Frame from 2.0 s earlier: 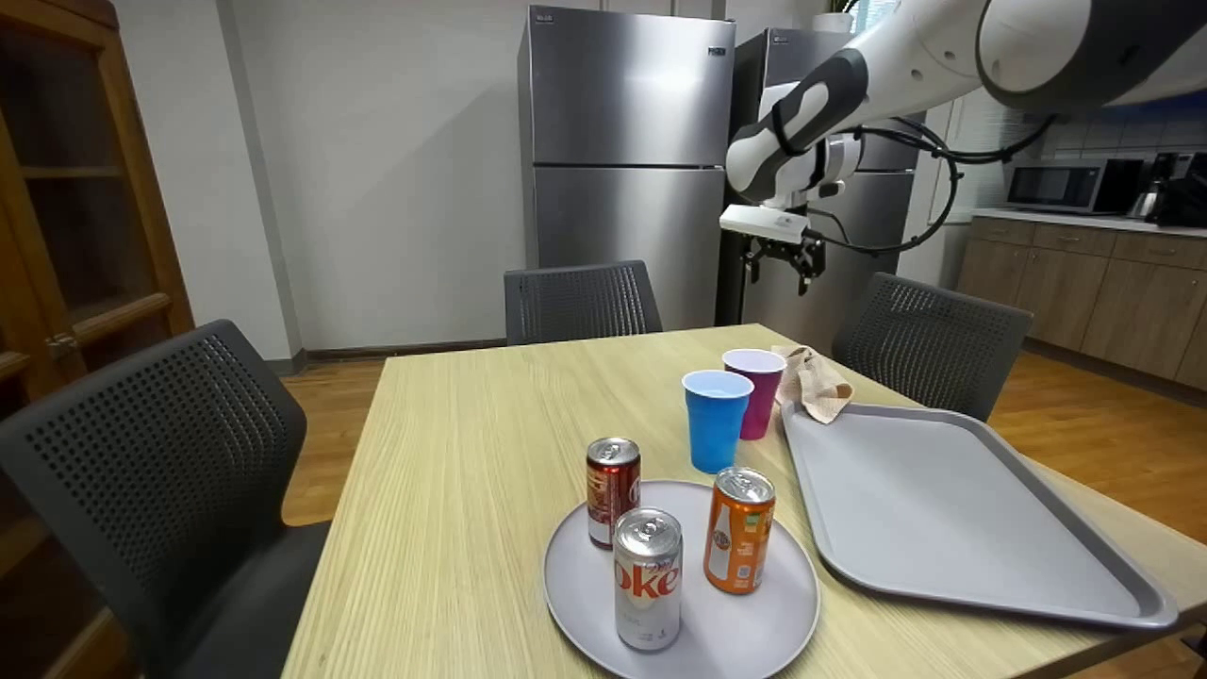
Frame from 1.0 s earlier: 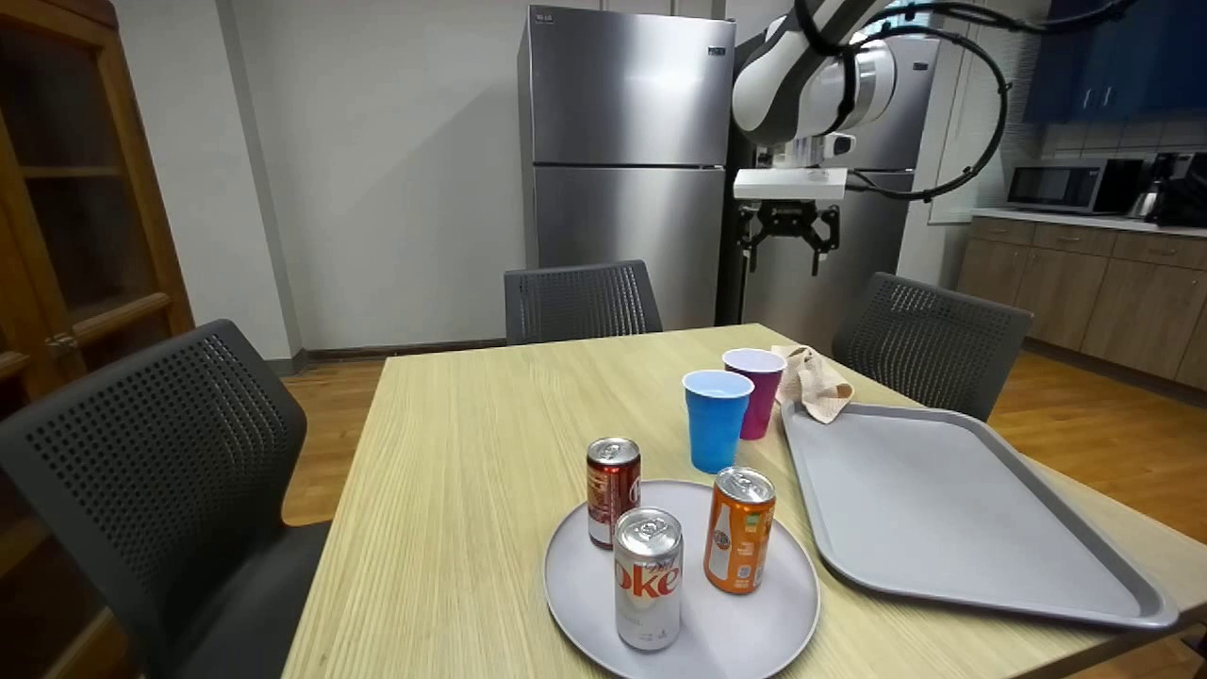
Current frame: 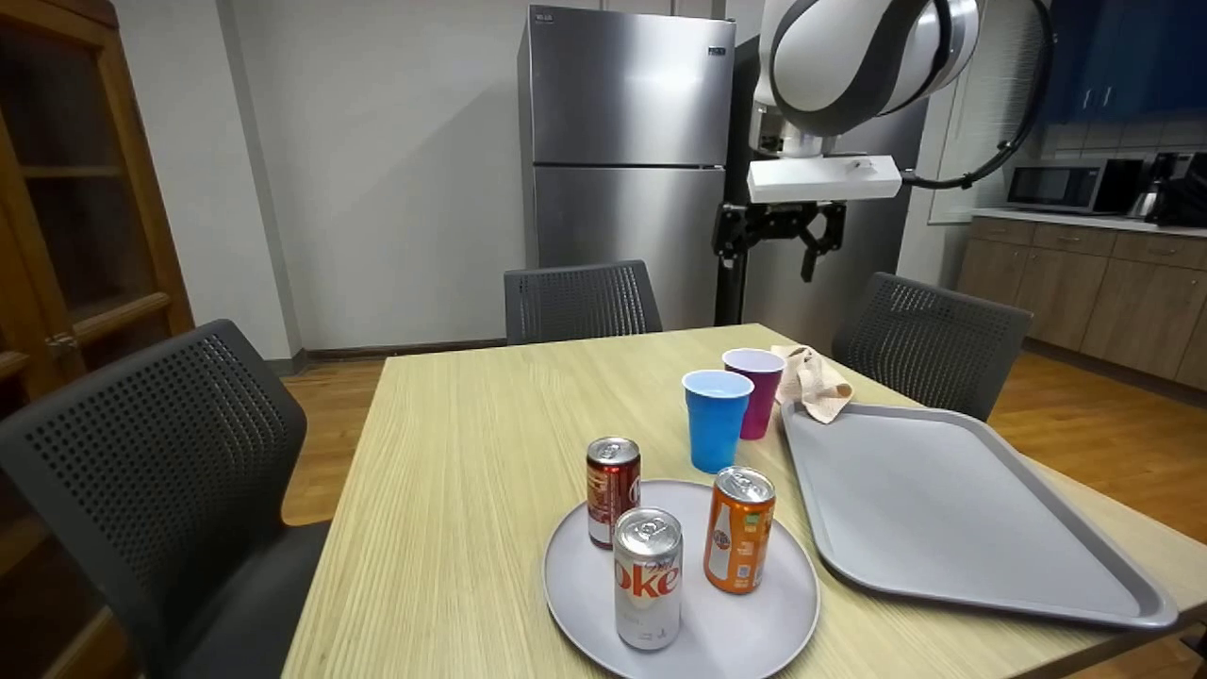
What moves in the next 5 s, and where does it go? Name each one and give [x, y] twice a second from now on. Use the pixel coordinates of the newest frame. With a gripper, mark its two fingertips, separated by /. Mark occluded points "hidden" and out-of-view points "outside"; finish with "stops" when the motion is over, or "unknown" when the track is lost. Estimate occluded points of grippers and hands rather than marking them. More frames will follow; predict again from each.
gripper: [802, 278]/[736, 284] [778, 285]/[712, 294] [745, 306]/[681, 316] [718, 318]/[655, 330] [716, 320]/[654, 333] [681, 329]/[620, 346] [662, 357]/[605, 379] [649, 393]/[594, 419] [636, 426]/[584, 455] [633, 450]/[583, 482] [629, 470]/[590, 496]

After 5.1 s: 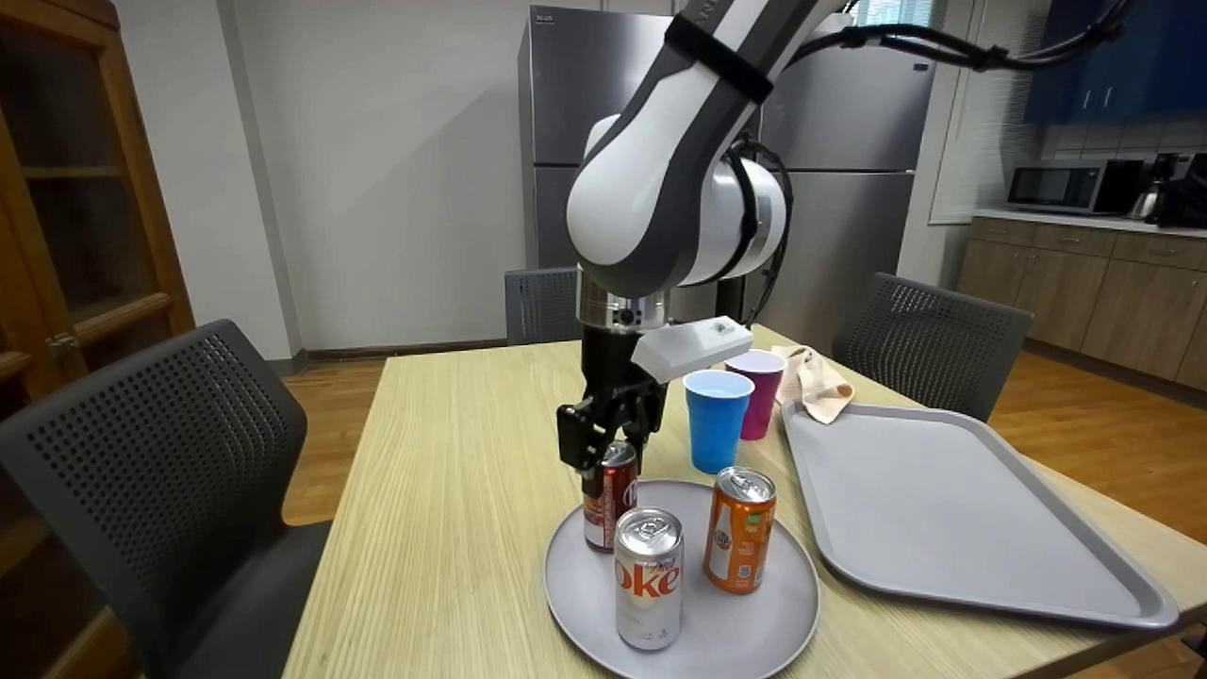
dark red soda can: [609, 496] [616, 459] [640, 393] [689, 347] [757, 323] [840, 335] [886, 357] [886, 381] [886, 405] stops
gripper: [628, 473]/[594, 495] [633, 442]/[600, 461] [655, 373]/[623, 389] [704, 324]/[674, 338] [770, 303]/[741, 316] [862, 317]/[830, 328] [926, 343]/[891, 353] [941, 387]/[905, 396] [919, 404]/[884, 411] [905, 394]/[865, 402] [899, 358]/[848, 367]

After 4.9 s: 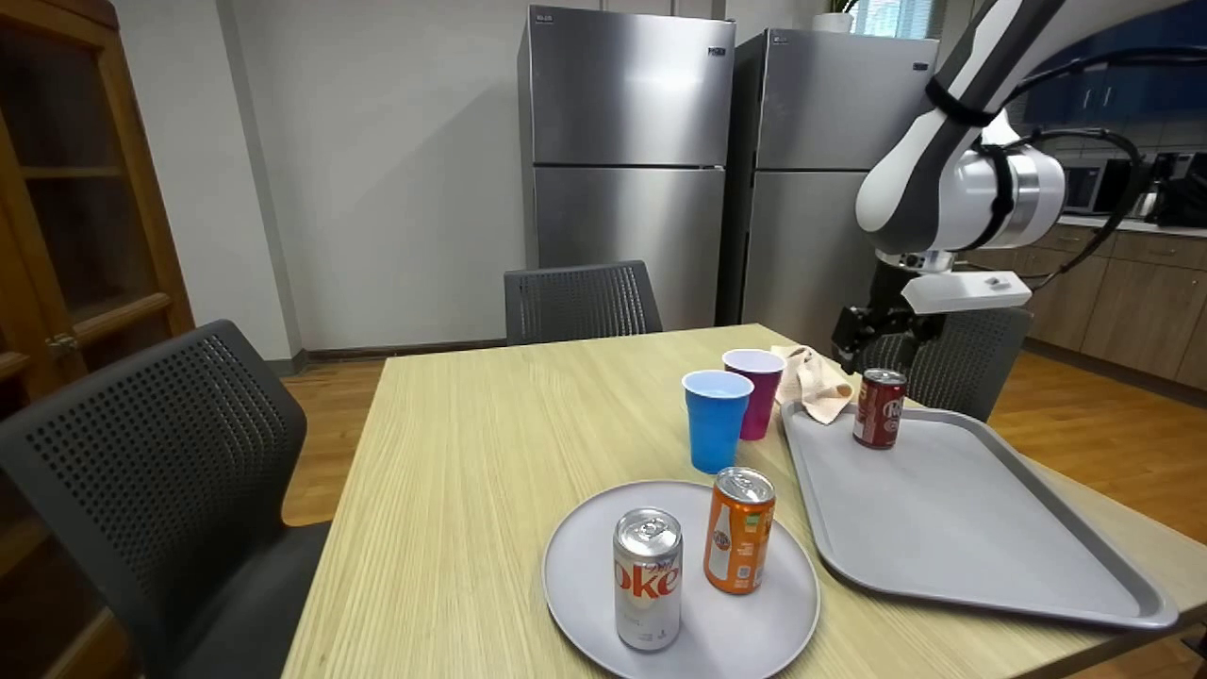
gripper: [902, 365]/[851, 374] [874, 308]/[826, 320] [828, 271]/[782, 287] [752, 259]/[708, 276] [680, 272]/[637, 290] [631, 285]/[593, 308] [597, 312]/[566, 339] [593, 351]/[568, 384] [600, 396]/[579, 437] [616, 440]/[602, 492] [632, 477]/[613, 538]

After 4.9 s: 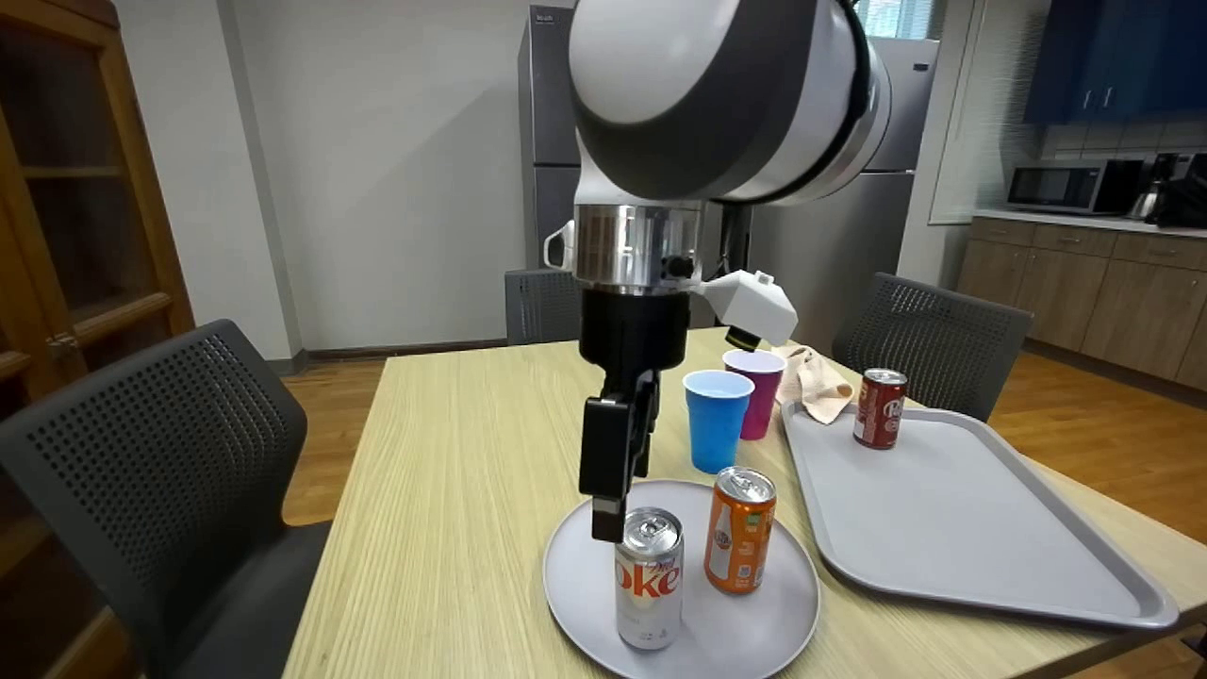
silver Diet Coke can: [647, 579] [647, 579] [647, 579] [639, 562] [626, 534] [634, 469] [650, 391] [694, 359] [758, 362] [824, 383] [867, 404]
gripper: [630, 475]/[612, 534] [642, 493]/[615, 559] [663, 521]/[634, 588] [661, 546]/[640, 598] [648, 520]/[627, 564] [628, 426]/[603, 460] [656, 357]/[630, 382] [708, 330]/[682, 350] [779, 344]/[752, 362] [845, 366]/[816, 382] [888, 386]/[858, 401]

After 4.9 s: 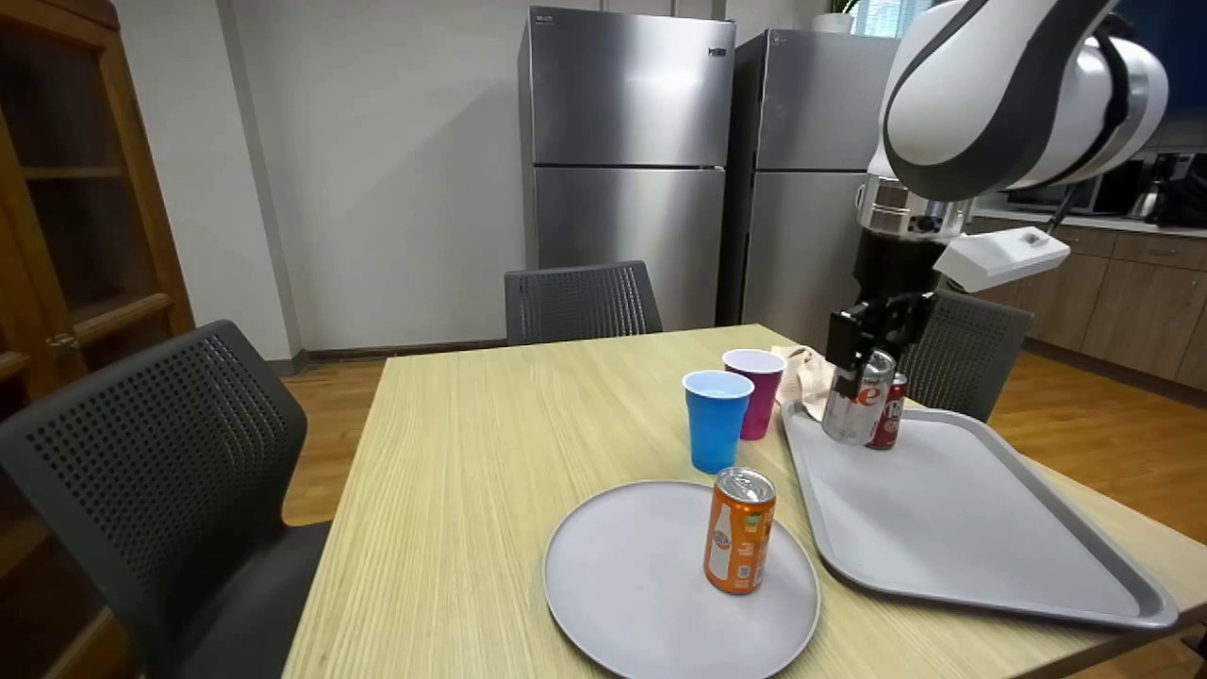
silver Diet Coke can: [858, 396] [889, 424] [898, 443] [895, 453] stops
gripper: [879, 380]/[849, 396] [915, 409]/[883, 424] [927, 431]/[894, 445] [919, 434]/[887, 448] [908, 389]/[861, 408] [871, 335]/[826, 354] [801, 315]/[755, 332] [732, 324]/[679, 339] [715, 355]/[661, 376] [734, 390]/[678, 414] [752, 426]/[692, 451]

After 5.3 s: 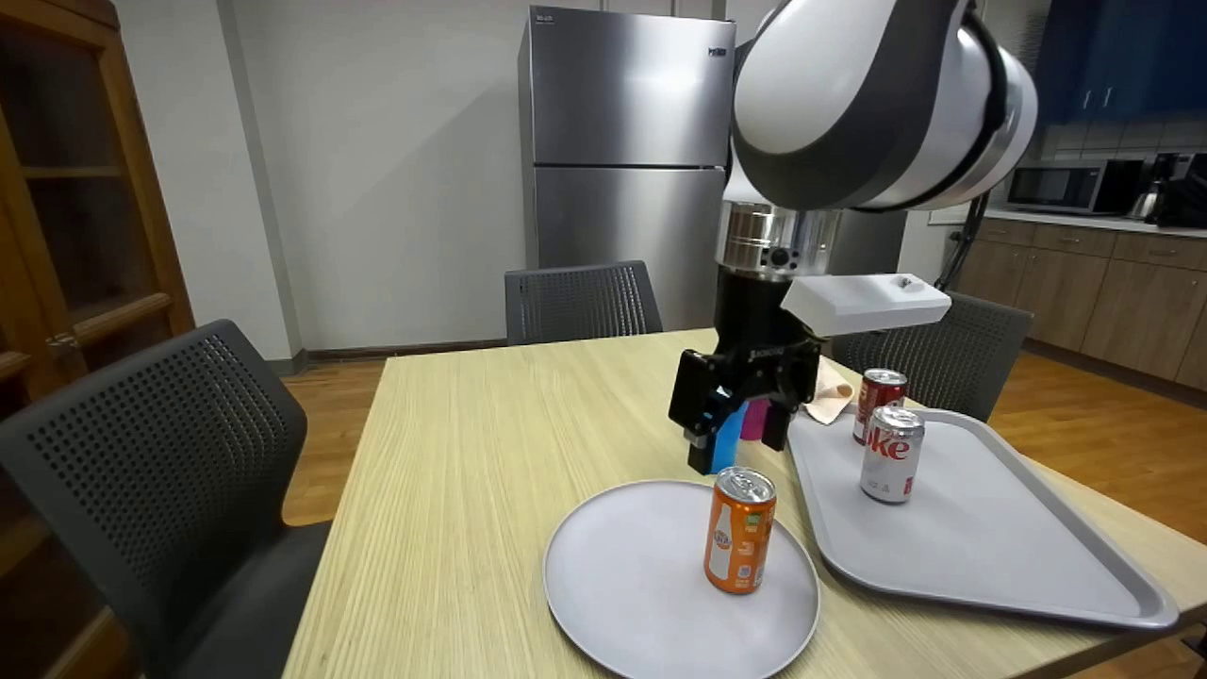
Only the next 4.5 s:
orange soda can: [739, 530] [739, 530] [739, 530] [739, 530] [739, 525] [740, 482] [757, 423] [801, 383] [859, 364] [918, 344]
gripper: [767, 445]/[704, 470] [787, 478]/[720, 502] [792, 500]/[722, 522] [773, 498]/[703, 517] [754, 503]/[709, 515] [756, 461]/[712, 471] [768, 402]/[725, 410] [810, 353]/[770, 357] [876, 330]/[836, 331] [939, 321]/[896, 320]

